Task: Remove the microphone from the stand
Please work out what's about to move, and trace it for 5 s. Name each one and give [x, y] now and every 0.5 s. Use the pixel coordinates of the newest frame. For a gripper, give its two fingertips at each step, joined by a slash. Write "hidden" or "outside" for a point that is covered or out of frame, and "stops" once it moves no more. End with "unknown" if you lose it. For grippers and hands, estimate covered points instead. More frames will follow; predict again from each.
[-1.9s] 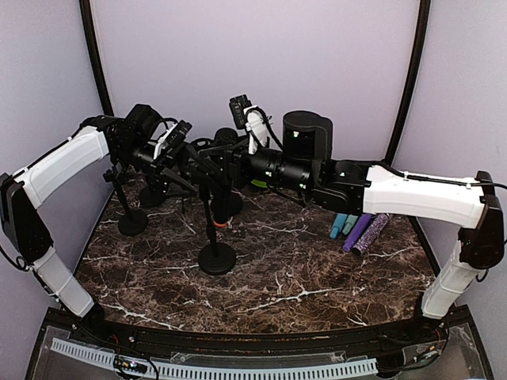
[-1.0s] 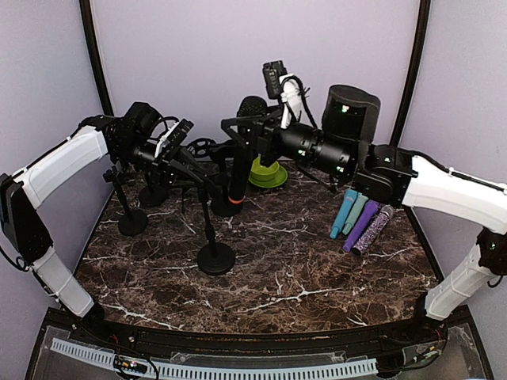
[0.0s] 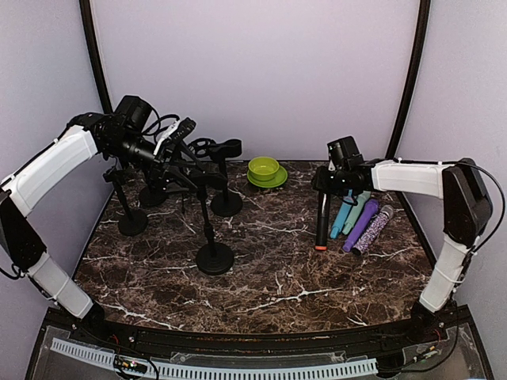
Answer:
black microphone with orange end: [323, 211] [323, 213] [307, 222] [284, 228] [264, 233] [287, 227] [303, 224] [318, 221] [322, 220] stops
black round-base microphone stand with clip: [210, 224] [210, 224] [210, 224] [210, 224] [210, 224] [210, 224] [210, 224] [210, 224] [210, 223] [213, 219] [219, 203]
robot's left gripper: [201, 166]/[196, 190] [197, 169]/[193, 194] [190, 175]/[187, 200] [188, 175]/[185, 199] [189, 174]/[186, 198] [189, 173]/[186, 196] [189, 173]/[186, 196] [189, 173]/[186, 196] [189, 173]/[186, 196] [187, 172]/[186, 195] [182, 181]/[181, 202]
robot's right gripper: [313, 182]/[326, 186] [313, 188]/[325, 192] [309, 193]/[325, 198] [291, 187]/[306, 190] [247, 226]/[248, 226] [266, 228]/[269, 229] [239, 224]/[251, 220] [207, 239]/[226, 225] [199, 232]/[211, 224] [207, 229]/[212, 226] [221, 199]/[227, 196]

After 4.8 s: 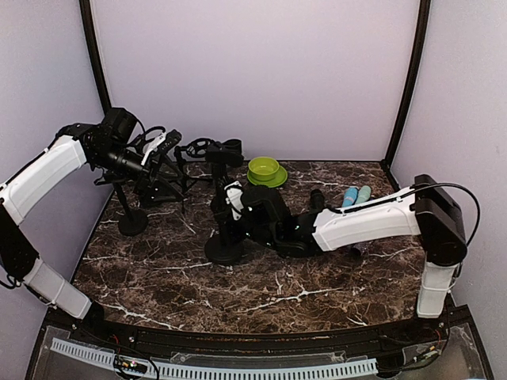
black round-base microphone stand with clip: [223, 207] [212, 194] [201, 181] [192, 168] [189, 162] [188, 157] [192, 157] [194, 157] [192, 153] [188, 149] [191, 153]
robot's left gripper: [182, 177]/[181, 199] [186, 186]/[184, 204] [190, 195]/[188, 207] [190, 202]/[189, 205] [190, 198]/[188, 201] [189, 194]/[186, 196] [193, 191]/[193, 194] [194, 190]/[194, 193] [193, 190]/[193, 192] [189, 184]/[187, 185] [193, 188]/[192, 190]
robot's right gripper: [218, 216]/[223, 213] [211, 189]/[216, 187] [186, 181]/[191, 178] [184, 180]/[189, 178] [183, 173]/[187, 172] [178, 166]/[187, 162] [193, 165]/[215, 164] [186, 165]/[201, 165] [187, 165]/[193, 165] [180, 156]/[183, 155] [185, 154]/[198, 156]

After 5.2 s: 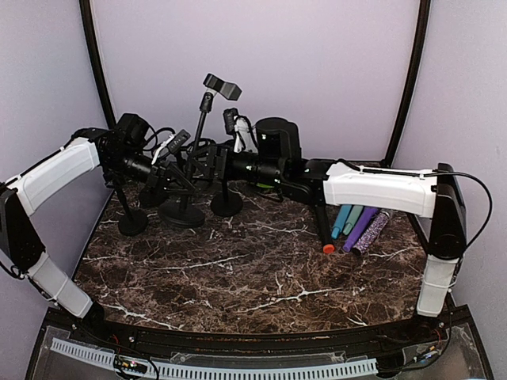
black round-base microphone stand with clip: [194, 155] [195, 153] [194, 151] [199, 156] [196, 152] [197, 151] [198, 150] [195, 147] [220, 170] [260, 177] [266, 180]
robot's left gripper: [194, 188]/[194, 191] [195, 186]/[194, 188] [193, 185]/[193, 187] [195, 190]/[193, 192] [192, 187]/[190, 189] [193, 183]/[193, 186] [193, 181]/[193, 184] [193, 182]/[191, 184] [192, 179]/[188, 193] [183, 175]/[183, 189] [179, 173]/[180, 189]
robot's right gripper: [190, 158]/[209, 159] [182, 158]/[199, 157] [182, 162]/[189, 162] [185, 165]/[189, 165] [184, 163]/[190, 162] [188, 152]/[214, 151] [182, 157]/[195, 156] [183, 157]/[188, 156] [210, 178]/[217, 176] [256, 181]/[263, 179] [251, 187]/[279, 185]

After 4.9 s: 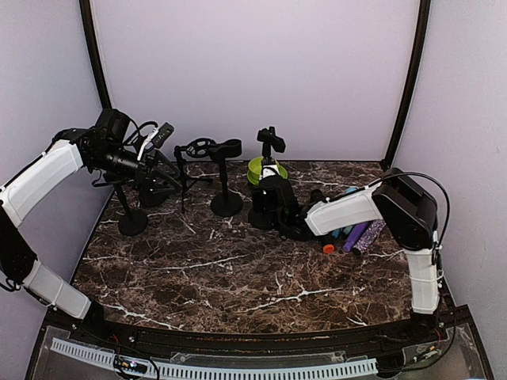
black round-base microphone stand with clip: [266, 180] [266, 180] [266, 180] [266, 184] [265, 193] stops
robot's left gripper: [179, 173]/[180, 189] [179, 172]/[180, 188] [180, 170]/[181, 187] [180, 172]/[181, 188] [180, 174]/[180, 190] [157, 172]/[165, 183] [110, 201]/[124, 202] [127, 203]/[144, 208] [128, 200]/[146, 203] [129, 203]/[150, 210] [125, 199]/[148, 207]
robot's right gripper: [256, 186]/[272, 184] [249, 208]/[281, 205] [285, 110]/[312, 116] [270, 127]/[293, 127] [270, 133]/[290, 133] [291, 145]/[324, 147] [379, 178]/[409, 187] [406, 204]/[431, 216] [407, 198]/[433, 212] [392, 195]/[420, 202] [388, 198]/[416, 203]

